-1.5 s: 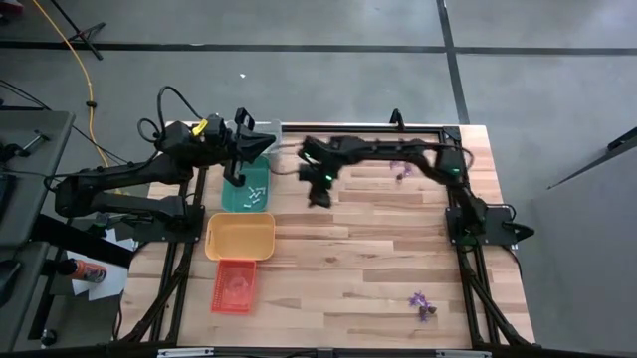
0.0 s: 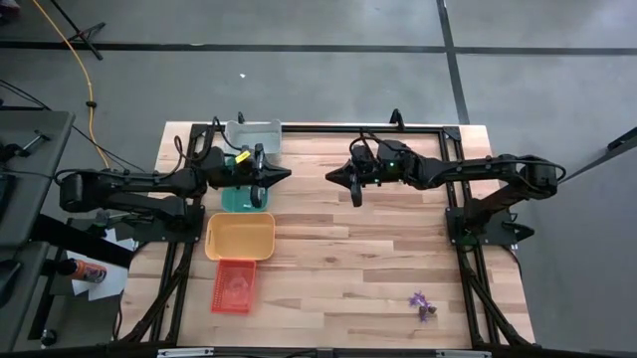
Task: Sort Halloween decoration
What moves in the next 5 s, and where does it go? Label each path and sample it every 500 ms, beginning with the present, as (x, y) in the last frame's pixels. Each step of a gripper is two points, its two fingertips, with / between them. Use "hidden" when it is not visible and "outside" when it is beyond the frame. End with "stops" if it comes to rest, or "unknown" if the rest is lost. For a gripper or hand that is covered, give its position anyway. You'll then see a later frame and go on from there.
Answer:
robot's right gripper: (326, 178)/(326, 177) (326, 180)/(326, 180) (338, 216)/(338, 215) (404, 306)/(405, 306) (416, 309)/(417, 309) (413, 309)/(420, 305) (412, 309)/(420, 305) (416, 309)/(423, 304) (419, 304)/(426, 299) (420, 303)/(426, 299) (425, 300)/(426, 299)

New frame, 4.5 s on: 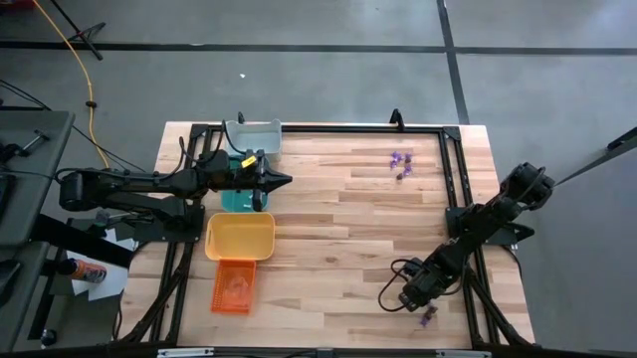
robot's left gripper: (292, 180)/(292, 180) (291, 176)/(291, 176) (288, 163)/(288, 163) (287, 165)/(287, 165) (288, 163)/(288, 163) (288, 162)/(288, 162) (288, 162)/(288, 162) (285, 154)/(285, 154) (282, 148)/(282, 148) stops
robot's right gripper: (420, 303)/(426, 299) (425, 300)/(426, 299) (428, 297)/(428, 297) (400, 243)/(400, 243) (338, 186)/(338, 186) (326, 161)/(326, 161) (326, 162)/(326, 162) (321, 172)/(321, 172) (275, 184)/(275, 184) (253, 188)/(253, 188) (253, 189)/(254, 186)

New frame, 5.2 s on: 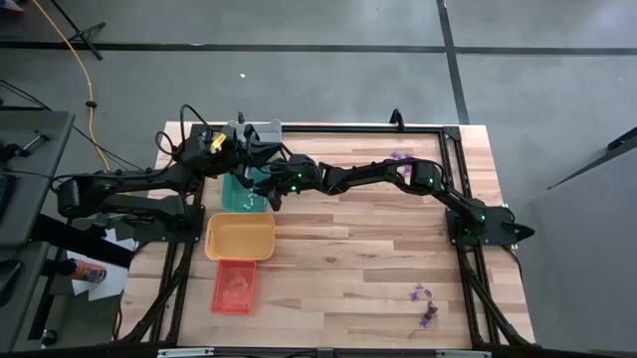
robot's left gripper: (282, 146)/(282, 146) (270, 143)/(270, 143) (277, 149)/(277, 149) (279, 157)/(279, 157) stops
robot's right gripper: (253, 191)/(255, 186) (274, 176)/(275, 169) (321, 186)/(320, 179) (339, 199)/(339, 192) (358, 173)/(361, 168) (359, 160)/(363, 153) (360, 162)/(364, 157) (360, 163)/(364, 159) (365, 161)/(371, 161) (395, 169)/(405, 169) (395, 177)/(404, 176)

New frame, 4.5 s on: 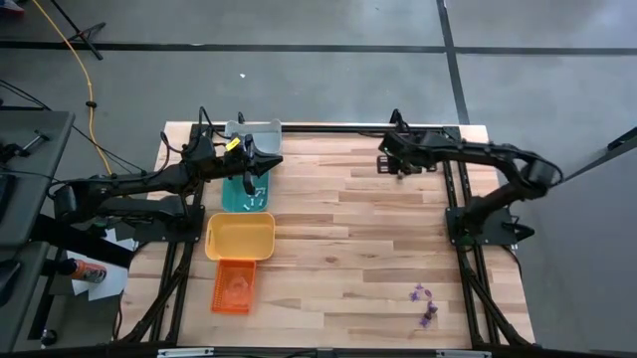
robot's left gripper: (283, 159)/(283, 159) (283, 159)/(283, 159) (283, 159)/(283, 159) (283, 159)/(283, 159) (281, 157)/(281, 157) (273, 149)/(273, 149) (275, 152)/(275, 152) (275, 151)/(275, 151) (255, 133)/(255, 133) stops
robot's right gripper: (395, 169)/(405, 169) (395, 177)/(404, 176) (396, 178)/(405, 177) (396, 179)/(402, 178) (389, 179)/(392, 178) (348, 154)/(350, 152) (330, 160)/(330, 157) (329, 159)/(329, 157) (294, 140)/(296, 138) (267, 131)/(269, 131) (267, 137)/(275, 137)

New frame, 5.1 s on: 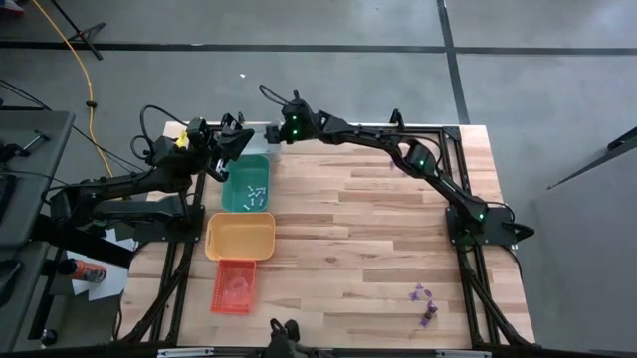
robot's left gripper: (254, 131)/(254, 131) (256, 132)/(256, 132) (258, 132)/(258, 132) (259, 133)/(259, 133) (260, 133)/(260, 133) (260, 133)/(260, 133) (260, 133)/(260, 133) (266, 137)/(266, 137) (273, 144)/(273, 144) (273, 144)/(273, 144) (266, 139)/(266, 139)
robot's right gripper: (265, 137)/(273, 136) (307, 123)/(316, 115) (391, 153)/(404, 151) (406, 156)/(418, 156) (404, 160)/(415, 161) (407, 161)/(412, 161) (413, 155)/(417, 155) (364, 144)/(366, 143) (343, 148)/(343, 145) (343, 147)/(343, 144) (317, 159)/(319, 157)

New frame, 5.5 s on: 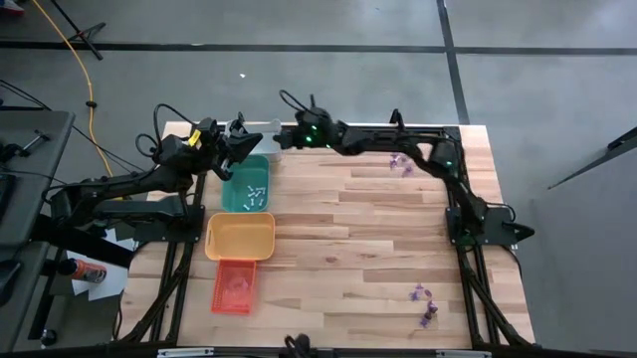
robot's right gripper: (275, 138)/(277, 138) (267, 136)/(272, 136) (273, 125)/(281, 124) (339, 133)/(349, 128) (397, 157)/(408, 157) (400, 156)/(401, 156) (397, 155)/(397, 155) (396, 158)/(396, 158) (395, 161)/(395, 161) (395, 169)/(395, 169) (397, 157)/(397, 157)

